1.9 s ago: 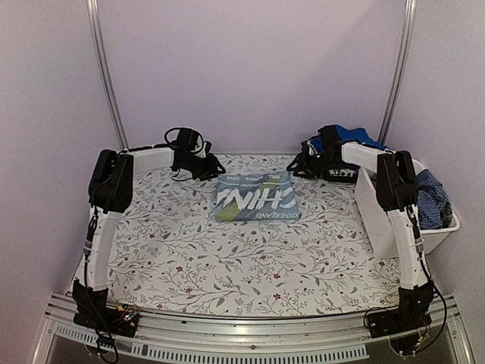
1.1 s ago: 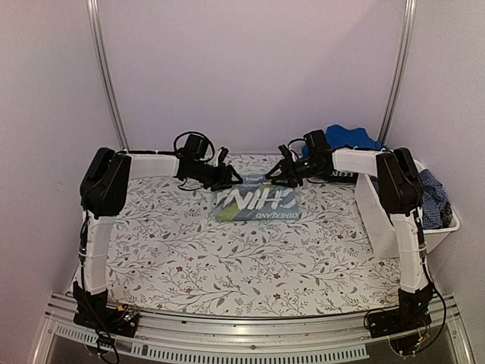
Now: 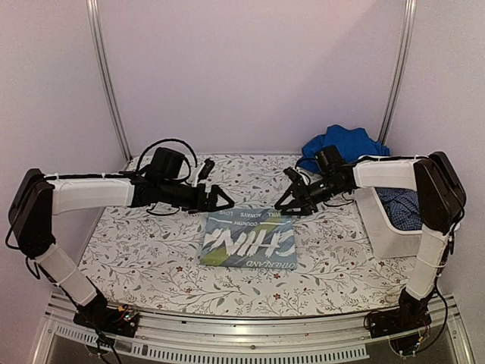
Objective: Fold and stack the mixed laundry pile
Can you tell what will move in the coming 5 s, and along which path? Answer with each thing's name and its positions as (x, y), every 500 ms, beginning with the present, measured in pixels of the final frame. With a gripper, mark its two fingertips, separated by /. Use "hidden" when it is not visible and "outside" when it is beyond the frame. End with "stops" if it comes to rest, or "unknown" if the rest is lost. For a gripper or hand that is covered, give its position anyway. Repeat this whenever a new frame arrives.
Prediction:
light blue printed T-shirt: (249, 239) (247, 238) (241, 231) stops
left gripper: (234, 205)/(220, 209) (241, 209)/(227, 218) (229, 199)/(215, 207) (237, 239)/(226, 245) (222, 241)/(211, 249) (228, 205)/(214, 215) (268, 251)/(260, 258) (285, 266)/(281, 269) (287, 257)/(283, 260) (289, 242)/(286, 244) (290, 238)/(287, 241)
right gripper: (275, 207)/(280, 214) (261, 209)/(266, 215) (260, 194)/(265, 202) (243, 240)/(248, 247) (264, 245)/(269, 253) (287, 184)/(296, 191) (310, 185)/(325, 199) (317, 195)/(331, 211) (305, 213)/(318, 229) (288, 224)/(294, 237) (284, 223)/(289, 237)

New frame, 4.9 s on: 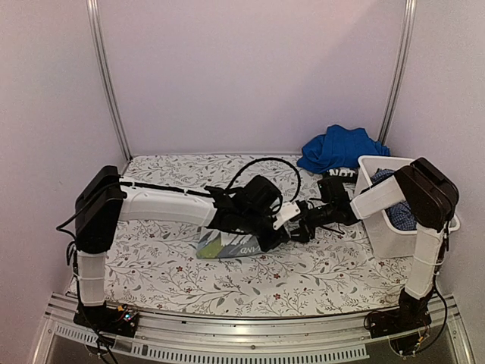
light blue printed T-shirt: (242, 228) (244, 230) (247, 232) (289, 225) (315, 219) (290, 217) (259, 232) (235, 244) (240, 242) stops
left gripper: (290, 239)/(287, 241) (290, 237)/(287, 240) (284, 241)/(274, 246) (260, 225)/(249, 234) (236, 212)/(224, 225) (210, 209)/(201, 222) (196, 212)/(184, 223) (190, 223)/(175, 230) (203, 239)/(195, 243) (205, 223)/(197, 226) (211, 222)/(199, 226)
right gripper: (285, 224)/(290, 238) (283, 221)/(287, 234) (277, 217)/(281, 221) (304, 201)/(308, 204) (313, 191)/(316, 192) (261, 200)/(265, 201) (234, 202)/(241, 208) (222, 203)/(232, 211) (251, 222)/(258, 226) (272, 223)/(279, 226) (288, 210)/(294, 215)

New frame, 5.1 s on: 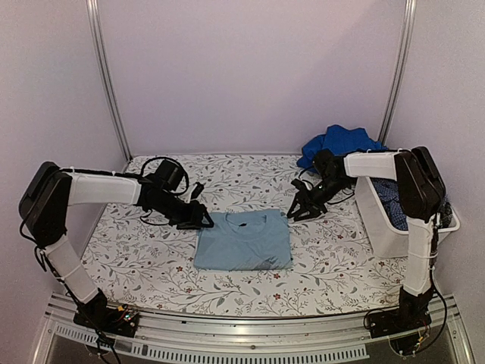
light blue printed T-shirt: (244, 241) (244, 241) (245, 238) (245, 238) (245, 238) (245, 238) (244, 238) (241, 235) (235, 229) stops
left gripper: (214, 225)/(202, 228) (214, 227)/(202, 231) (208, 230)/(195, 234) (210, 210)/(200, 215) (212, 209)/(202, 213) (211, 214)/(204, 217) (206, 215)/(203, 217) (200, 213)/(198, 215) (203, 204)/(200, 207) (215, 214)/(205, 218) (260, 258)/(248, 263)
right gripper: (287, 216)/(294, 221) (283, 221)/(289, 226) (279, 207)/(281, 210) (277, 211)/(280, 213) (277, 212)/(280, 213) (277, 212)/(280, 213) (276, 209)/(279, 211) (273, 207)/(275, 209) (270, 211)/(272, 213) (275, 204)/(283, 209) (287, 220)/(296, 228)

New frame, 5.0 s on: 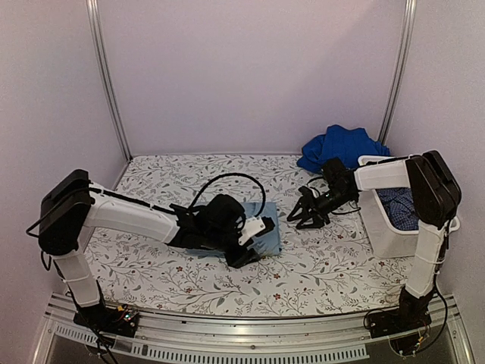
light blue printed T-shirt: (235, 229) (235, 229) (239, 228) (240, 227) (241, 227) (242, 227) (242, 222) (246, 202) (267, 184) (292, 157) (313, 140)
left gripper: (260, 258)/(247, 263) (267, 257)/(261, 261) (279, 241)/(275, 245) (283, 233)/(279, 236) (283, 230)/(280, 233) (283, 228)/(279, 231) (278, 228)/(272, 232) (264, 221)/(250, 232) (249, 225)/(234, 237) stops
right gripper: (287, 219)/(296, 227) (288, 225)/(297, 236) (285, 222)/(293, 237) (283, 217)/(291, 236) (280, 214)/(286, 233) (278, 214)/(284, 230) (273, 208)/(278, 215) (260, 177)/(263, 181) (283, 158)/(286, 160) (301, 136)/(303, 139) (325, 119)/(327, 123)

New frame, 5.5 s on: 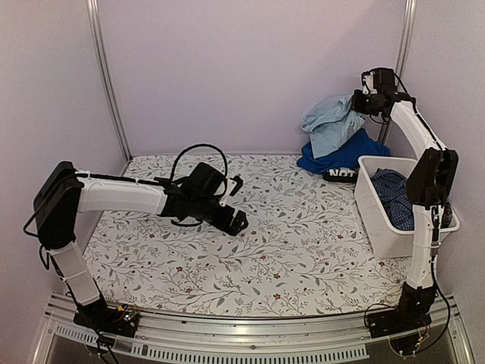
light blue printed T-shirt: (333, 125) (338, 131) (343, 138) (348, 143) stops
left gripper: (248, 224)/(235, 234) (248, 219)/(236, 229) (248, 215)/(237, 225) (249, 211)/(237, 221) (251, 209)/(239, 218) (252, 209)/(239, 218) (251, 209)/(239, 217) (248, 209)/(237, 219) (246, 211)/(235, 220) (243, 213)/(233, 222) (242, 216)/(232, 224)
right gripper: (352, 103)/(353, 107) (363, 115)/(364, 119) (373, 127)/(375, 131) (382, 136)/(384, 142) (381, 124)/(382, 131) (354, 138)/(359, 143) (349, 147)/(354, 150) (352, 134)/(354, 136) (355, 125)/(357, 127) (356, 116)/(359, 119) (338, 118)/(341, 123)

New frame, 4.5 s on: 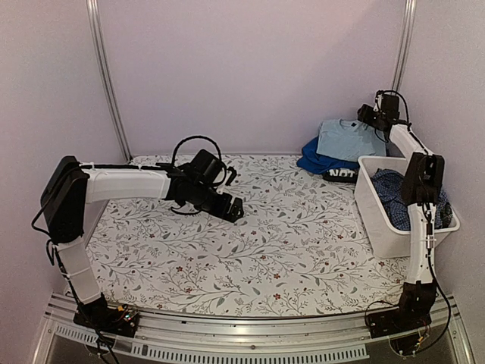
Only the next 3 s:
left gripper: (243, 213)/(233, 222) (242, 215)/(232, 224) (240, 218)/(230, 226) (239, 214)/(230, 223) (239, 211)/(229, 220) (238, 207)/(228, 217) (197, 154)/(190, 166)
right gripper: (358, 116)/(360, 119) (339, 118)/(342, 122) (321, 120)/(325, 126) (318, 127)/(321, 134) (315, 134)/(318, 143) (312, 142)/(315, 151) (319, 126)/(331, 138)

